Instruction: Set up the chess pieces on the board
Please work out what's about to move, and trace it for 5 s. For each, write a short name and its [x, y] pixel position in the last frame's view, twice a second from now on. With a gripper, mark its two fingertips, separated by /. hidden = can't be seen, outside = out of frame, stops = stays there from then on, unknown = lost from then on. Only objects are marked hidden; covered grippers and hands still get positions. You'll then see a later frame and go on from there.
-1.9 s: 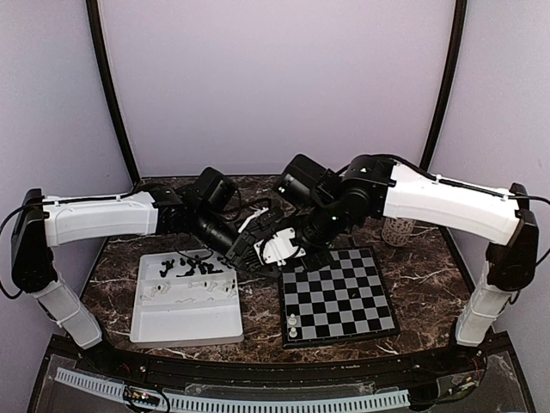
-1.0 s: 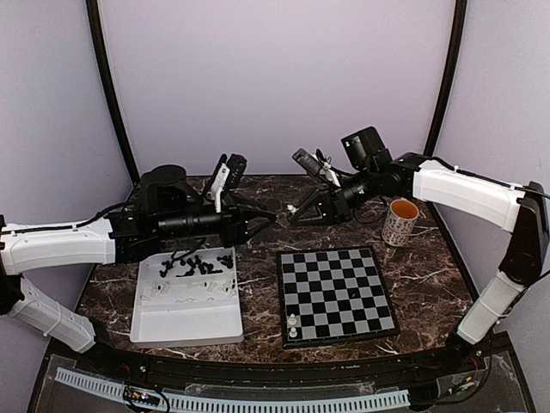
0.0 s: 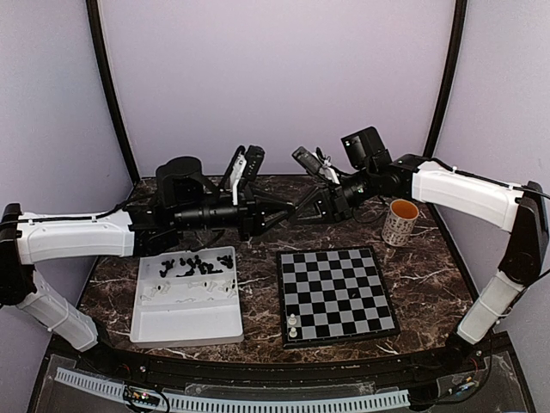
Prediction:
white chess bishop: hidden hidden [302, 252] [315, 301] hidden hidden hidden hidden [321, 330] stops
robot's left gripper: [289, 202]/[293, 209] [293, 206]/[295, 209] [302, 238]/[304, 241] [317, 316]/[318, 320] [321, 326]/[321, 330] [326, 326]/[326, 331] [326, 326]/[326, 331] [326, 323]/[326, 333] [317, 280]/[321, 306] [209, 271]/[217, 278] [190, 282]/[196, 287]
robot's right gripper: [291, 221]/[289, 219] [294, 225]/[291, 222] [365, 233]/[367, 222] [374, 238]/[380, 228] [374, 238]/[381, 227] [374, 239]/[380, 229] [374, 240]/[380, 230] [373, 240]/[379, 230] [373, 241]/[379, 230] [373, 242]/[378, 232] [373, 245]/[377, 235]

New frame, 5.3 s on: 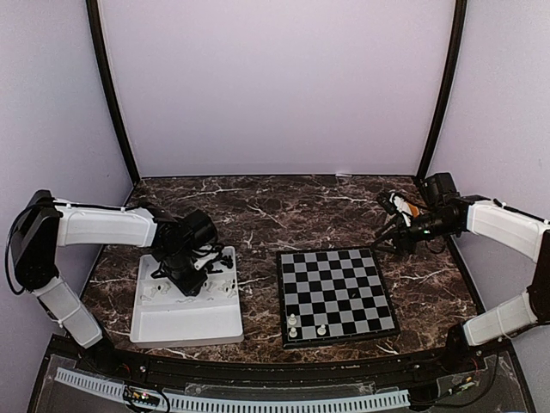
robot's left gripper: [189, 286]/[196, 293] [188, 283]/[198, 293] [192, 285]/[199, 292] [193, 284]/[198, 288] [200, 278]/[202, 280] [297, 277]/[298, 279] [318, 310]/[319, 313] [312, 319]/[313, 322] [309, 319]/[310, 322] [308, 314]/[311, 323] [289, 302]/[295, 314]

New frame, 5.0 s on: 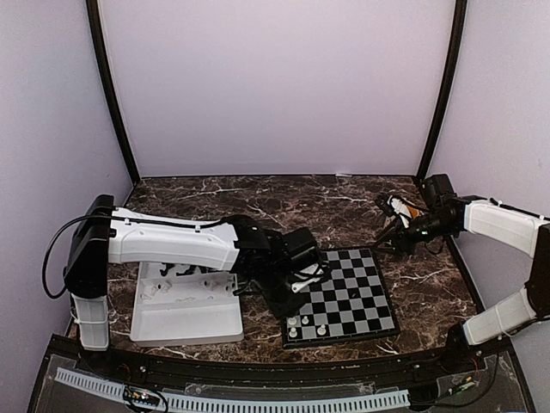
white chess bishop: [292, 319] [292, 319] [292, 319] [295, 312] [342, 296] [353, 309] [363, 322] hidden hidden hidden [360, 324]
robot's left gripper: [287, 304]/[294, 315] [290, 306]/[295, 313] [292, 312]/[295, 316] [296, 307]/[297, 309] [344, 293]/[345, 296] [355, 316]/[356, 318] [364, 320]/[365, 322] [363, 320]/[364, 324] [361, 315]/[365, 327] [355, 319]/[359, 332] [358, 304]/[358, 304]
robot's right gripper: [374, 247]/[379, 238] [374, 247]/[379, 238] [374, 248]/[378, 239] [374, 248]/[378, 239] [378, 240]/[384, 231] [383, 231]/[392, 223] stops

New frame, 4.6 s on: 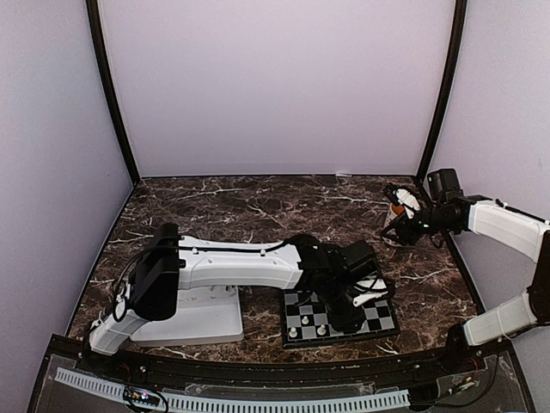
robot's left gripper: [354, 318]/[358, 330] [356, 305]/[356, 305] [354, 321]/[354, 322] [356, 324]/[356, 324] [355, 323]/[356, 323] [309, 268]/[315, 276] [207, 266]/[216, 272] [203, 271]/[212, 276] [198, 269]/[210, 273] [209, 280]/[218, 282] [212, 283]/[218, 285]
robot's right gripper: [383, 233]/[391, 225] [383, 233]/[391, 225] [383, 233]/[391, 225] [383, 233]/[391, 225] [383, 234]/[391, 226] [382, 235]/[390, 227] [381, 236]/[389, 228] [376, 237]/[383, 228] [280, 228]/[282, 216] [260, 254]/[262, 242] [263, 257]/[265, 245]

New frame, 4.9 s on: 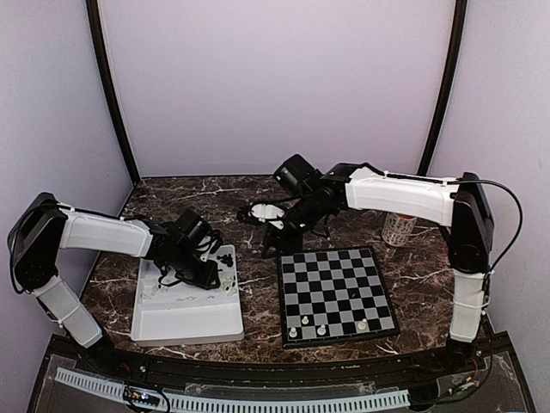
white chess rook: hidden hidden hidden [226, 221] [225, 219] [227, 218] [240, 222] [273, 233] [322, 265] [374, 301] [389, 314]
robot's left gripper: [211, 283]/[218, 285] [214, 279]/[219, 281] [224, 255]/[228, 255] [225, 220]/[228, 216] [223, 211]/[224, 206] [224, 211]/[224, 205] [225, 211]/[225, 205] [219, 216]/[224, 202] [194, 191]/[207, 182] [195, 197]/[209, 189] [195, 198]/[209, 190]
robot's right gripper: [263, 257]/[265, 245] [263, 255]/[265, 243] [264, 254]/[267, 241] [242, 214]/[251, 203] [220, 226]/[230, 213] [221, 222]/[228, 213] [226, 218]/[228, 214] [253, 226]/[255, 223] [335, 277]/[335, 273] [394, 307]/[392, 304] [400, 313]/[399, 310]

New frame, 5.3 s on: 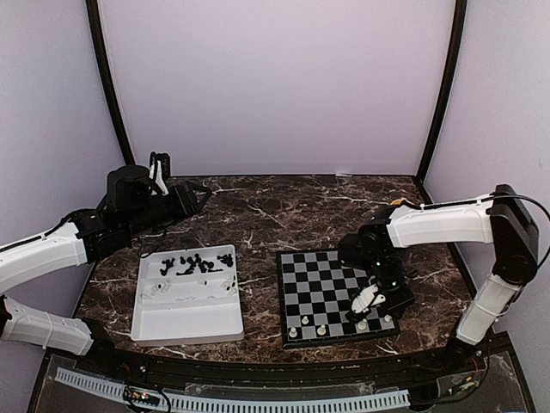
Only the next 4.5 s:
robot's left gripper: [195, 199]/[209, 191] [195, 203]/[209, 195] [194, 206]/[209, 198] [194, 208]/[209, 200] [194, 208]/[209, 200] [194, 208]/[209, 200] [195, 209]/[210, 201] [189, 209]/[206, 202] [172, 253]/[187, 252] [194, 278]/[205, 273]
robot's right gripper: [399, 317]/[398, 314] [401, 321]/[399, 318] [401, 323]/[397, 317] [394, 319]/[391, 314] [394, 321]/[391, 315] [393, 323]/[390, 317] [391, 320]/[388, 314] [387, 311]/[383, 302] [360, 267]/[360, 258] [344, 260]/[345, 252]

